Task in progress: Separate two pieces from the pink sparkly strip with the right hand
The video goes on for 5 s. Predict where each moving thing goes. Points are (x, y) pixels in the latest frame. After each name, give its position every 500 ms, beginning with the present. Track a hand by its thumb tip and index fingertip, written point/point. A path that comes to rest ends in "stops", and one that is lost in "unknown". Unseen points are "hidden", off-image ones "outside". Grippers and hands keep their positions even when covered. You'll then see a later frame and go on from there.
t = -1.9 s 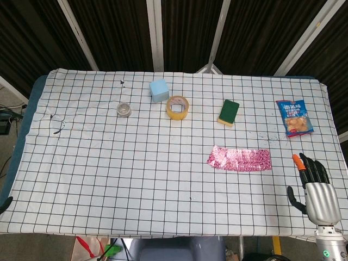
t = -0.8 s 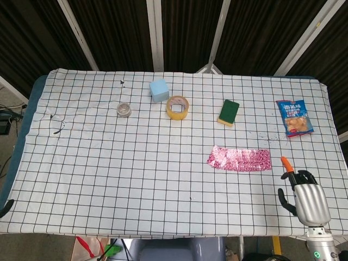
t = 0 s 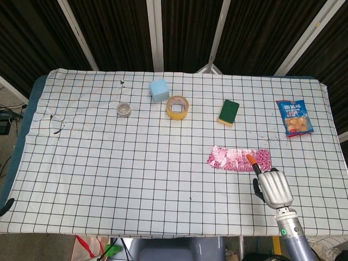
pink sparkly card: (217, 157) (217, 157) (217, 157) (217, 157) (217, 157) (217, 156) (216, 159) (211, 166) (209, 177) (210, 186) (210, 189)
right robot hand: (255, 179)/(249, 156) (239, 177)/(231, 157) (225, 175)/(216, 155) (220, 172)/(213, 154) (220, 173)/(213, 156) (221, 173)/(214, 157) (219, 176)/(212, 159) (215, 183)/(207, 166) (215, 194)/(205, 178) (217, 201)/(206, 187) (218, 195)/(208, 179)

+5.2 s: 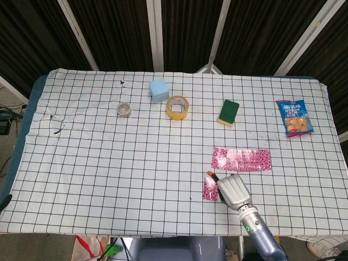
pink sparkly card: (220, 158) (220, 158) (220, 158) (220, 158) (221, 158) (222, 158) (219, 159) (214, 159) (210, 159) stops
right robot hand: (219, 189)/(209, 172) (226, 176)/(218, 159) (223, 171)/(216, 155) (222, 170)/(215, 154) (225, 169)/(217, 153) (226, 170)/(219, 154) (223, 171)/(216, 155) (216, 172)/(209, 157) (211, 171)/(204, 156) (220, 169)/(214, 153) (218, 173)/(211, 158)

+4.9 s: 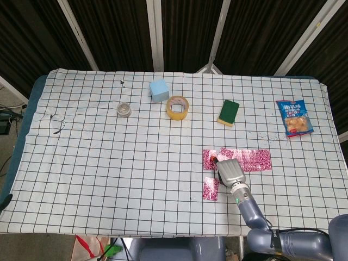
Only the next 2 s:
pink sparkly card: (210, 159) (206, 160) (197, 161) stops
right robot hand: (219, 173)/(212, 158) (215, 174)/(208, 158) (206, 175)/(198, 160) (208, 170)/(199, 152) (229, 167)/(222, 143)

